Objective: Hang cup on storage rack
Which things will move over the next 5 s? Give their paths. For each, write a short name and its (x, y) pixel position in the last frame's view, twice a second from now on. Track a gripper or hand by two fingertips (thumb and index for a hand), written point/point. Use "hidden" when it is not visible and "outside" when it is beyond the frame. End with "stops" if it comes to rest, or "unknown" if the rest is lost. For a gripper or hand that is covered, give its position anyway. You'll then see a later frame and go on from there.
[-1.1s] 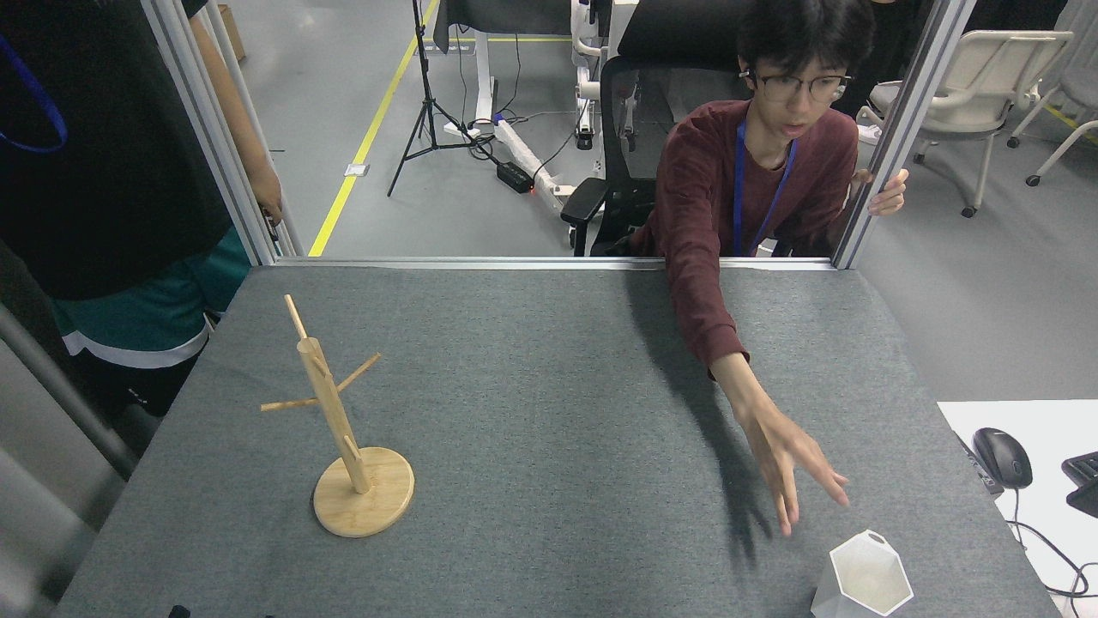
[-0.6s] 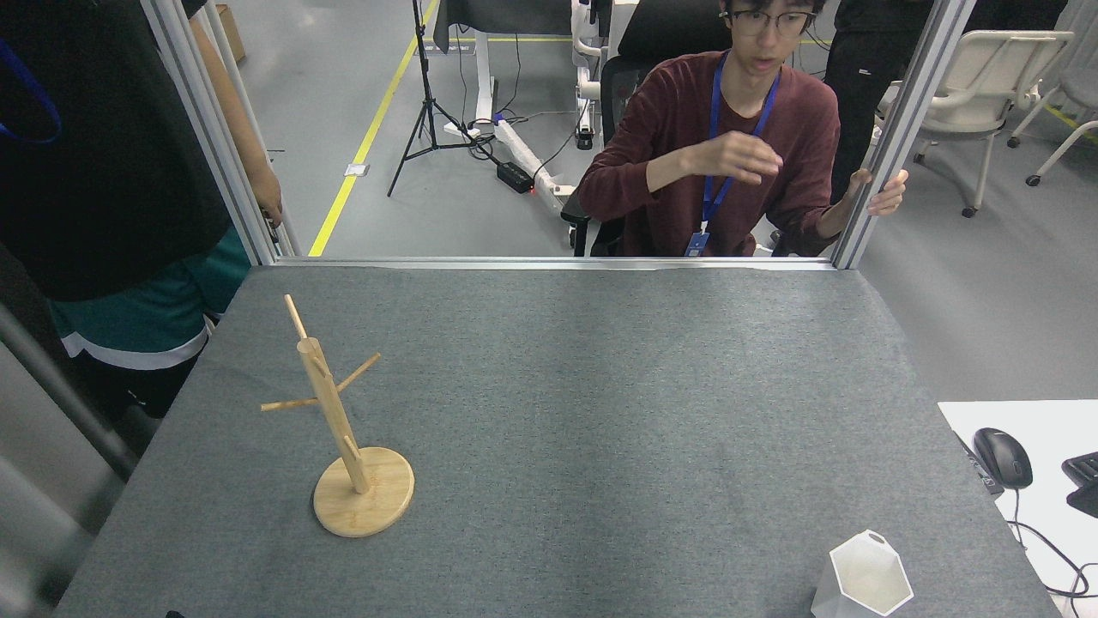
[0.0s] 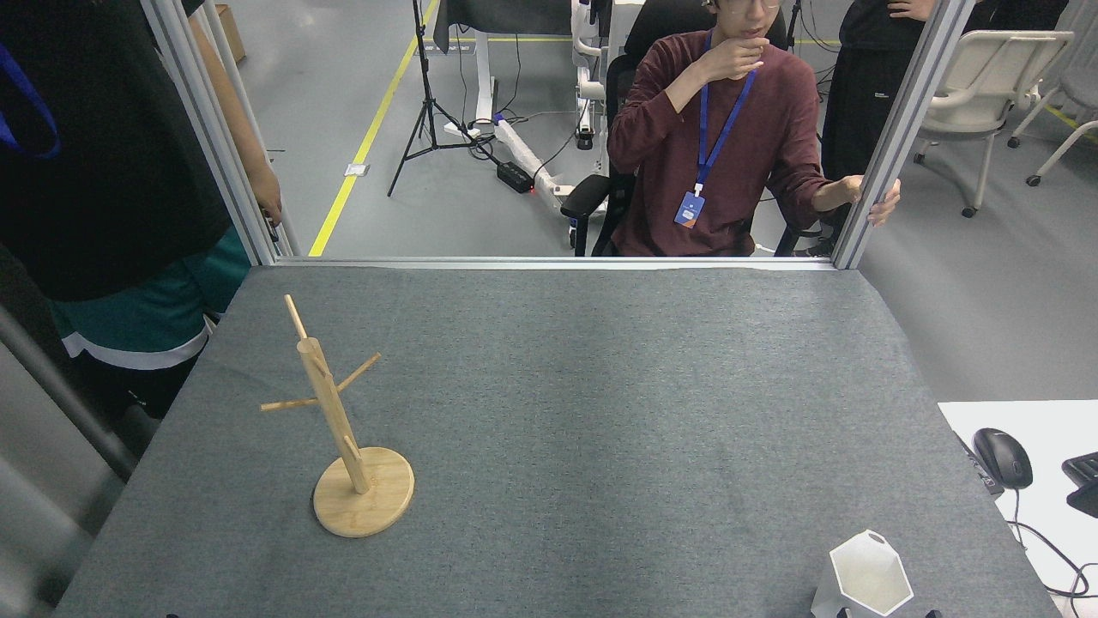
white hexagonal cup: (861, 582) (859, 578) (858, 575) (858, 575) (855, 569) (852, 565) (839, 487) (617, 440) (485, 512) (465, 531) (445, 545)
hand on the right: (858, 179)/(897, 182) (809, 121)/(813, 127) (748, 62)/(739, 61) (748, 45)/(734, 43) stops
robot's left gripper: (181, 613)/(263, 616) (177, 614)/(260, 616) (176, 614)/(259, 616) (176, 614)/(259, 616) (177, 612)/(260, 616) (177, 610)/(261, 613) (237, 596)/(316, 608) (425, 576)/(492, 616) (430, 561)/(498, 602) (418, 540)/(489, 577) (422, 536)/(492, 573)
robot's right gripper: (925, 610)/(844, 610) (903, 579)/(826, 580) (890, 569)/(816, 572) (892, 568)/(817, 570) (881, 554)/(821, 555) (871, 551)/(824, 554) (858, 477)/(811, 480) (627, 428)/(581, 448) (498, 498)/(451, 530) (476, 519)/(431, 552) (453, 536)/(408, 571)

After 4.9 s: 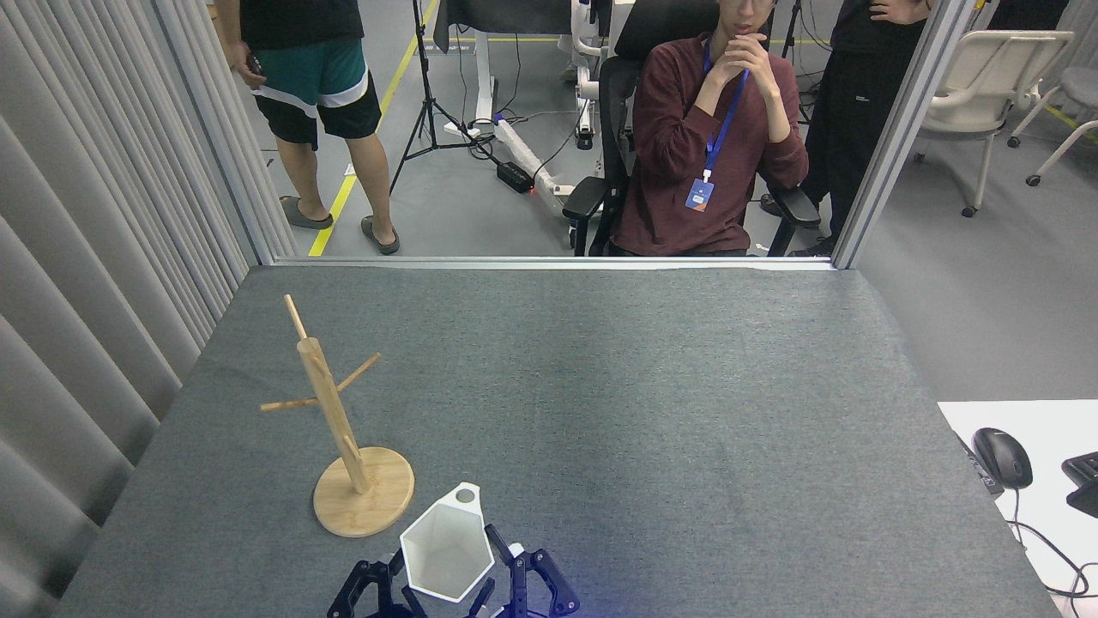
white hexagonal cup: (448, 544) (436, 549) (439, 539) (342, 546) (242, 504) (228, 458) (273, 431) (281, 423) (271, 431) (289, 443) (295, 446)
robot's left gripper: (421, 536)/(492, 574) (456, 532)/(473, 541) (457, 523)/(475, 532) (389, 527)/(408, 534) (197, 507)/(218, 509) (206, 433)/(226, 437) (267, 412)/(284, 418) (253, 405)/(298, 420) (220, 412)/(298, 437) (261, 419)/(335, 449) (268, 450)/(341, 480)
robot's right gripper: (460, 531)/(415, 566) (446, 540)/(400, 576) (471, 518)/(386, 585) (696, 445)/(614, 456) (825, 524)/(746, 523) (826, 526)/(747, 525) (829, 524)/(750, 523) (830, 525)/(751, 523) (828, 520)/(749, 518) stops

